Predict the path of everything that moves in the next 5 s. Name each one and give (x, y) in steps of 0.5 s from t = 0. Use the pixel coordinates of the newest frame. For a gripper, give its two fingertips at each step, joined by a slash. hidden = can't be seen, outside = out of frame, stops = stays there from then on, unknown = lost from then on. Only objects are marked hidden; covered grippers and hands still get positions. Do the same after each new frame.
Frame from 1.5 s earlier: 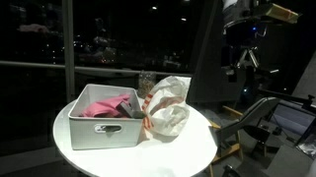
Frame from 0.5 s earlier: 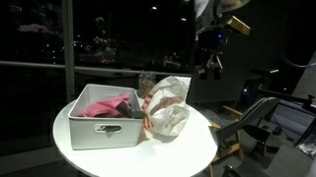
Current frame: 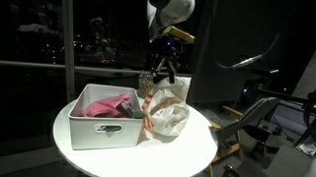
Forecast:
pink cloth: (106, 108) (106, 108) (106, 108) (106, 108) (106, 108) (106, 108) (107, 105) (108, 100) (117, 79) (132, 55) (157, 65)
gripper: (174, 83)/(160, 83) (145, 91)/(127, 91) (132, 99)/(115, 100) (126, 96)/(111, 99) (125, 98)/(110, 103) (123, 102)/(113, 105) (120, 102)/(118, 102) (120, 89)/(119, 89) (124, 63)/(124, 63) (141, 40)/(140, 39) (171, 44)/(171, 44)

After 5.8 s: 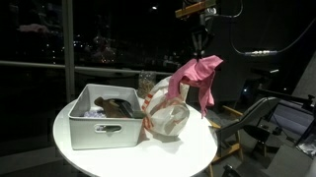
pink cloth: (197, 80) (195, 90) (193, 98) (189, 98) (183, 93) (177, 88) (172, 85) (167, 81) (163, 76) (159, 74) (156, 77)
gripper: (201, 61)/(201, 61) (202, 72)/(202, 73) (200, 81)/(199, 82) (196, 82)/(196, 82) (186, 82)/(185, 82) (182, 71)/(181, 71) (171, 66)/(171, 66) (166, 62)/(165, 62) (163, 55)/(163, 55) (157, 54)/(156, 54) (154, 56)/(153, 56)

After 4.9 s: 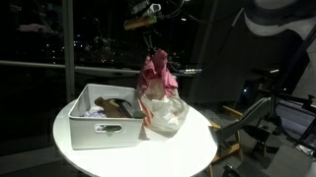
pink cloth: (157, 74) (153, 86) (158, 87) (164, 87) (170, 88) (164, 80) (154, 81) (156, 86) (159, 94) (158, 102) (158, 106)
gripper: (155, 54)/(154, 54) (157, 68)/(157, 68) (179, 69)/(179, 69) (190, 69)/(189, 69) (181, 68)/(180, 68) (170, 59)/(170, 59) (156, 62)/(156, 62) (164, 68)/(164, 68) (170, 78)/(170, 78) (164, 92)/(163, 92) (162, 95)/(162, 95)

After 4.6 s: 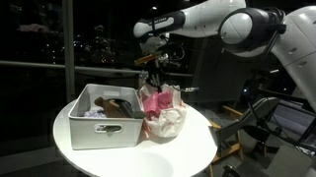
pink cloth: (157, 103) (158, 106) (159, 108) stops
grey rectangular block: (126, 110) (126, 110) (126, 110) (126, 110) (126, 110) (126, 110) (126, 110) (127, 110) (127, 102) (135, 81) (146, 80)
gripper: (162, 93)/(162, 93) (162, 95)/(162, 95) (164, 93)/(159, 93) (162, 78)/(147, 78) (146, 82)/(128, 82) (139, 95)/(123, 97) (137, 104)/(123, 108) (131, 107)/(123, 110) (128, 96)/(123, 97) (133, 68)/(128, 67) (150, 71)/(145, 70)

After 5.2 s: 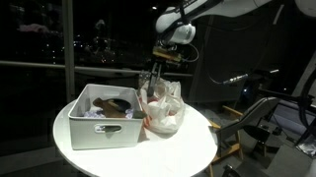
grey rectangular block: (152, 86) (160, 95) hidden hidden hidden hidden hidden hidden hidden hidden hidden
brown plush toy: (109, 109) (109, 109) (109, 109) (109, 109) (109, 109) (109, 109) (111, 109) (112, 101) (117, 81) (137, 67) (154, 77)
gripper: (156, 79)/(151, 78) (166, 93)/(159, 91) (161, 82)/(146, 79) (139, 82)/(123, 80) (125, 93)/(109, 95) (120, 105)/(105, 109) (117, 110)/(107, 113) (112, 102)/(109, 102) (118, 74)/(116, 73) (140, 60)/(138, 58) (158, 70)/(156, 69)

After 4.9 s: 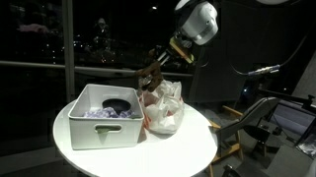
brown plush toy: (152, 74) (161, 87) (160, 94) (159, 97) (155, 100) (151, 103) stops
gripper: (155, 67)/(153, 65) (166, 78)/(164, 77) (164, 90)/(162, 89) (161, 96)/(159, 95) (160, 97)/(153, 95) (160, 89)/(145, 85) (142, 96)/(126, 94) (126, 99)/(110, 101) (115, 110)/(100, 115) (115, 113)/(102, 120) (110, 114)/(104, 117)

